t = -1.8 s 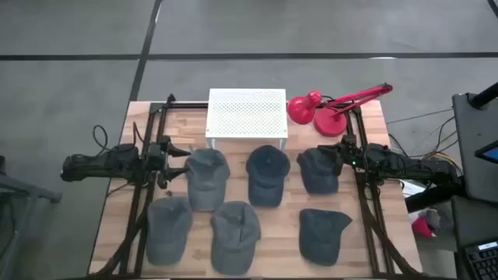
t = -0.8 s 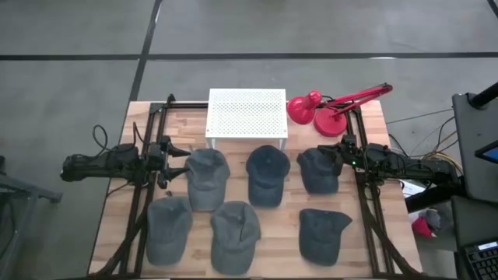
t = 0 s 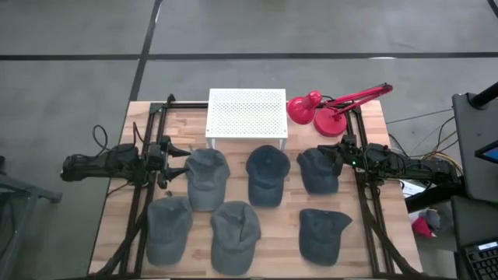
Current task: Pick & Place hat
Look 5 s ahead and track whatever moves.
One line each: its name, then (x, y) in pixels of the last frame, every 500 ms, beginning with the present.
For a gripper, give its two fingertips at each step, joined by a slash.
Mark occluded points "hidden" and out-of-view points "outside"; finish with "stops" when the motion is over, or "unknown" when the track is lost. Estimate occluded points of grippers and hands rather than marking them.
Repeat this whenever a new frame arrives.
robot's right gripper: (317, 147)/(318, 147) (317, 147)/(318, 146) (321, 144)/(321, 143) (328, 149)/(329, 148) (329, 156)/(331, 154) (327, 163)/(339, 158) (326, 167)/(342, 162) (321, 170)/(336, 166) (324, 170)/(334, 167) (328, 168)/(330, 168) (321, 166)/(321, 166)

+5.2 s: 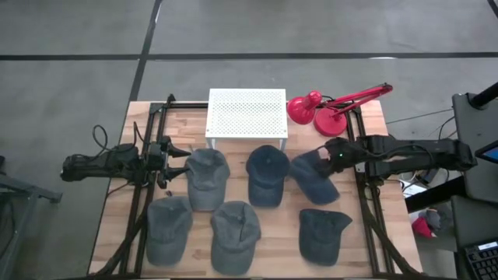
dark navy baseball cap: (314, 177) (302, 168) (281, 138) (267, 116) (265, 105) (269, 103) (272, 104) (274, 106) (272, 108) (271, 110) (268, 112)
robot's right gripper: (319, 171)/(319, 170) (300, 160)/(300, 160) (285, 131)/(285, 131) (280, 111)/(280, 111) (279, 100)/(279, 100) (283, 101)/(283, 101) (286, 101)/(286, 101) (288, 103)/(288, 103) (286, 105)/(289, 105) (283, 104)/(289, 105) (281, 104)/(290, 105)

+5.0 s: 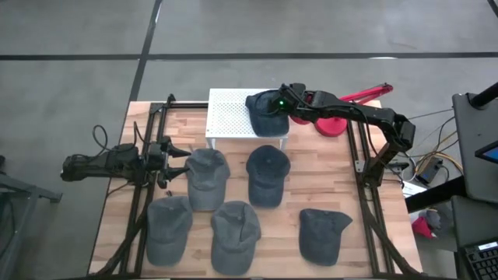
robot's right gripper: (281, 104)/(290, 105) (276, 101)/(286, 101) (275, 122)/(284, 120) (287, 165)/(296, 160) (306, 190)/(315, 185) (320, 210)/(331, 206) (338, 228)/(349, 224) (338, 234)/(348, 232) (332, 235)/(343, 234) (333, 229)/(343, 228) (329, 229)/(339, 228)

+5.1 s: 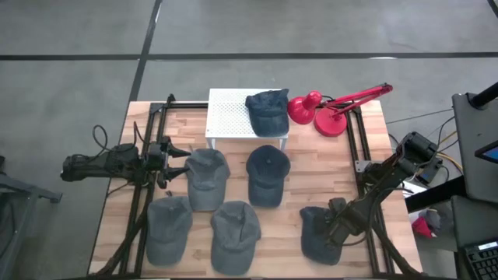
dark navy baseball cap: (322, 234) (321, 233) (319, 233) (314, 229) (305, 216) (294, 188) (284, 161) (277, 134) (267, 112) (263, 104) (269, 103)
robot's right gripper: (329, 229)/(338, 228) (331, 227)/(331, 227) (329, 226)/(329, 226) (326, 220)/(326, 220) (318, 209)/(318, 209) (307, 193)/(307, 193) (300, 157)/(300, 157) (301, 120)/(301, 120) (283, 103)/(283, 103) (274, 94)/(274, 94) (282, 92)/(282, 92)

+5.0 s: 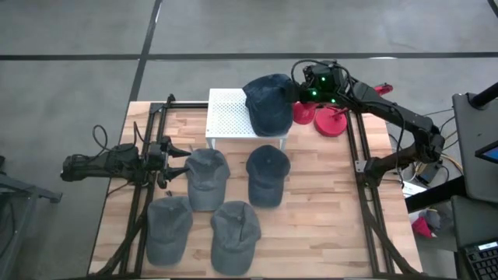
robot's right gripper: (282, 92)/(282, 92) (282, 96)/(282, 96) (282, 97)/(283, 97) (282, 98)/(283, 98) (281, 98)/(284, 98) (283, 95)/(288, 95) (287, 99)/(291, 99) (274, 95)/(277, 93) (278, 97)/(281, 96) (284, 96)/(287, 95) (284, 112)/(286, 110)

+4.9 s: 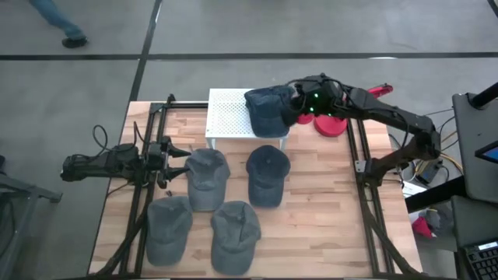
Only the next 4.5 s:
robot's right gripper: (284, 102)/(287, 101) (296, 147)/(299, 145) (300, 170)/(308, 168) (290, 176)/(302, 176) (285, 171)/(296, 175) (281, 171)/(291, 175) (278, 171)/(288, 175) (274, 178)/(284, 181) (277, 180)/(281, 182) (278, 179)/(278, 179)

